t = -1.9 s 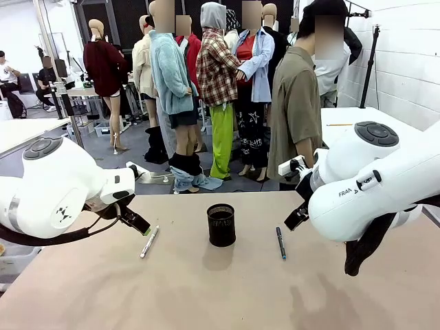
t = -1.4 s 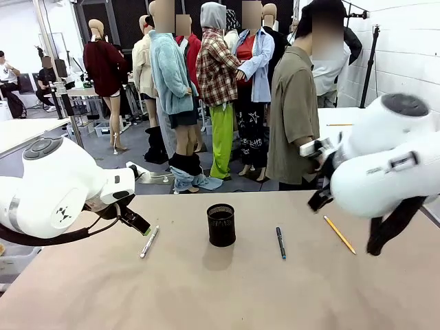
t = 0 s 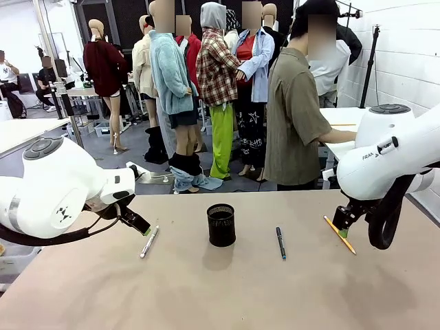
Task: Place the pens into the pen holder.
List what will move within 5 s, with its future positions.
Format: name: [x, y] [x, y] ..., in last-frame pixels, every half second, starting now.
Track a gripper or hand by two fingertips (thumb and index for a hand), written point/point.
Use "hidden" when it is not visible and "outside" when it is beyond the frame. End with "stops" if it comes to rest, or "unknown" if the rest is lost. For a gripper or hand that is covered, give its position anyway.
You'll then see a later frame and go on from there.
yellow pencil: [340, 234] [340, 234] [340, 234] [339, 233] [336, 231] [334, 228] [321, 221] [293, 205] [265, 190] [240, 182] [219, 185]
robot's right gripper: [369, 224]/[343, 235] [365, 219]/[340, 229] [353, 222]/[329, 231] [349, 227]/[328, 235] [341, 231]/[332, 234] [338, 234]/[337, 234] [321, 215]/[320, 216] [273, 185]/[273, 186] [255, 181]/[255, 182] [231, 175]/[232, 176] [209, 177]/[209, 178]

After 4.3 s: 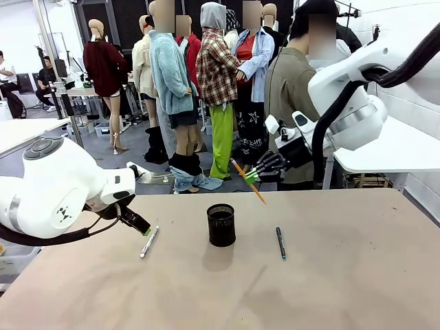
yellow pencil: [248, 181] [228, 184] [207, 186] [212, 200] [212, 212] stops
yellow pencil: hidden hidden [343, 125] hidden hidden hidden hidden hidden hidden hidden [249, 147]
hand on the left: outside outside [344, 124]/[349, 123] [340, 120]/[344, 123] [336, 115]/[339, 119] [330, 126]/[334, 130] [303, 130]/[307, 134] [275, 133]/[278, 138] [255, 141]/[258, 146] [247, 145]/[251, 150] [241, 145]/[245, 150]
robot's right gripper: [245, 179]/[245, 181] [216, 173]/[217, 174] [205, 185]/[205, 186] [209, 198]/[211, 199] [213, 193]/[219, 200] [231, 178]/[236, 188] [270, 168]/[265, 177] [301, 197]/[288, 204] [286, 223]/[267, 226] [282, 231]/[263, 234] [289, 234]/[270, 238]

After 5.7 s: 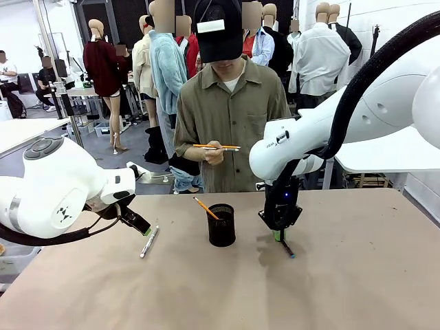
black pen with blue ends: [283, 243] [283, 242] [279, 217] [265, 206] [279, 204] [321, 194] [343, 184] [304, 167] [260, 163] [239, 167] [233, 171]
yellow pencil: [217, 146] [214, 148] [221, 147] [222, 154] [221, 164] [225, 190] [222, 207] stops
grey pen with white tip: [221, 149] [219, 151] [224, 151] [224, 159] [222, 173] [224, 200] [224, 220] [222, 223] stops
hand on the left: [219, 144]/[223, 150] [217, 146]/[221, 151] [223, 145]/[227, 151] [224, 150]/[227, 158] [222, 161]/[224, 172] [226, 186]/[224, 197] [224, 187]/[219, 197] [221, 185]/[215, 191] outside outside outside
robot's right gripper: [283, 239]/[278, 239] [280, 237]/[277, 238] [276, 211]/[274, 213] [255, 202]/[254, 204] [271, 204]/[272, 205] [333, 183]/[335, 185] [346, 182]/[348, 185] [308, 162]/[310, 166] [250, 155]/[251, 158] [237, 162]/[237, 164] [235, 163]/[236, 165]

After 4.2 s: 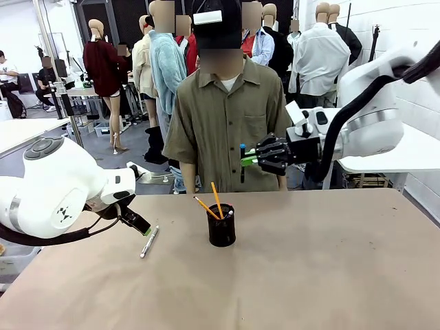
black pen with blue ends: [243, 164] [237, 168] [231, 173] [224, 177] [221, 182] [220, 187] [220, 192] [221, 199] [221, 209] [222, 215] [222, 215]
robot's right gripper: [240, 159]/[241, 162] [237, 161]/[237, 163] [229, 168]/[230, 170] [222, 171]/[223, 173] [217, 178]/[219, 179] [218, 183]/[219, 183] [218, 188]/[220, 189] [218, 195]/[220, 196] [216, 194]/[221, 197] [223, 179]/[232, 184] [258, 160]/[261, 165]

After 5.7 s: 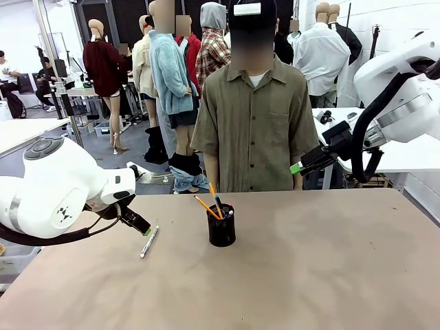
white marker: [150, 242] [150, 242] [150, 242] [150, 242] [150, 242] [150, 242] [150, 241] [150, 240] [149, 238] [163, 217] [186, 183]
robot's left gripper: [148, 232]/[127, 219] [148, 232]/[127, 219] [148, 232]/[128, 220] [158, 231]/[138, 222] [164, 237]/[144, 229] [162, 245]/[141, 238] [159, 244]/[143, 239] [156, 242]/[149, 240] [153, 241]/[150, 240] [154, 222]/[151, 220] [184, 188]/[182, 187]

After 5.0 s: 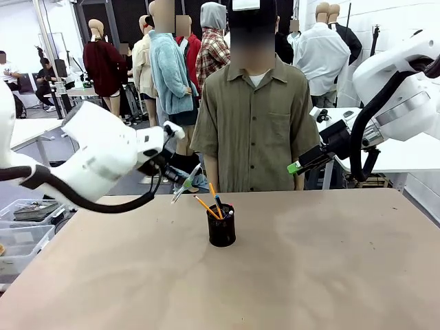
white marker: [186, 183] [188, 184] [189, 185] [192, 185] [200, 181] [208, 184] [216, 188] [224, 196] [223, 201] [223, 208] [223, 215]
robot's left gripper: [184, 188]/[182, 187] [186, 178]/[185, 177] [187, 191]/[187, 189] [192, 189]/[193, 187] [201, 185]/[203, 183] [209, 186]/[211, 184] [219, 192]/[221, 190] [226, 200]/[227, 198] [225, 204]/[227, 202] [223, 206]/[229, 200] [220, 202]/[226, 195]

